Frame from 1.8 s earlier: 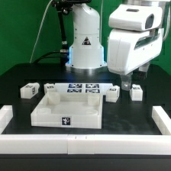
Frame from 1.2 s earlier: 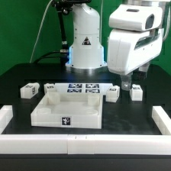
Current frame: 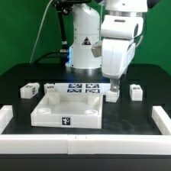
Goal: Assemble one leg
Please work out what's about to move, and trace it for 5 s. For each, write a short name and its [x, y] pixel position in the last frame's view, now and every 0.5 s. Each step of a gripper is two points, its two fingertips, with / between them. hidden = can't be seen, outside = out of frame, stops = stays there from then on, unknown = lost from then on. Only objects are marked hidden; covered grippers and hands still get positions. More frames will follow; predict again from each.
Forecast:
white square tabletop: [69, 110] [69, 110] [69, 110] [69, 110] [69, 110] [69, 111] [68, 112] [69, 113] [81, 115] [101, 119] [113, 121]
gripper: [116, 90]/[121, 81] [102, 92]/[103, 84] [86, 94]/[87, 85] [83, 99]/[85, 90] [79, 104]/[81, 94] [79, 104]/[81, 97] [80, 101]/[80, 100] [80, 101]/[80, 100] [88, 102]/[88, 101] [99, 105]/[99, 104] [110, 106]/[110, 105]

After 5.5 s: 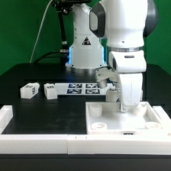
gripper: [124, 110]/[123, 109] [125, 111]/[124, 110] [126, 116]/[123, 107] [126, 117]/[122, 106] [123, 95]/[122, 88] [119, 96]/[125, 88] [116, 93]/[134, 88] [123, 89]/[147, 88] [123, 89]/[147, 88] [125, 86]/[147, 85] [125, 88]/[146, 86]

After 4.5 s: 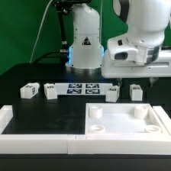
white table leg with tags: [136, 92] [136, 92] [136, 92] [136, 92] [137, 92] [136, 85] [136, 79] [138, 79] [141, 80] [143, 80] [146, 81]
gripper: [125, 86]/[147, 85] [125, 88]/[146, 86] [128, 88]/[149, 87] [126, 91]/[146, 90] [133, 91]/[142, 90] [132, 90]/[141, 90] [131, 76]/[140, 75] [132, 79]/[142, 78] [135, 79]/[145, 78] [136, 79]/[146, 78] [139, 79]/[151, 77]

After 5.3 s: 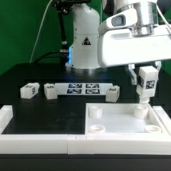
white table leg with tags: [147, 84] [146, 87] [150, 95] [155, 104] [155, 108] [154, 111] [153, 113] stops
gripper: [139, 83]/[151, 82] [135, 84]/[146, 82] [142, 94]/[155, 93] [146, 104]/[158, 102] [146, 111]/[159, 109] [146, 113]/[158, 111] [138, 114]/[165, 110] [136, 108]/[165, 103] [138, 106]/[167, 100] [139, 107]/[168, 100] [136, 107]/[165, 102]

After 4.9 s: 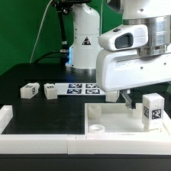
white table leg with tags: [153, 114] [153, 114] [153, 114] [155, 114] [156, 114] [157, 114] stops
gripper: [135, 107]/[165, 101] [144, 106]/[158, 103] [145, 105]/[160, 104] [151, 103]/[164, 106] [154, 103]/[164, 107] [145, 103]/outside [141, 109]/outside [147, 109]/[168, 106] [149, 108]/[164, 107] [149, 107]/[162, 110] [152, 106]/[161, 111]

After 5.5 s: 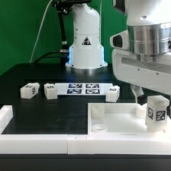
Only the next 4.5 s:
gripper: [143, 105]/[169, 113] [140, 109]/outside [144, 111]/[169, 108] [150, 110]/[165, 109] [147, 109]/[161, 112] [149, 108]/[158, 113] [146, 105]/[163, 116] [142, 105]/outside [142, 108]/outside [141, 113]/[169, 108]

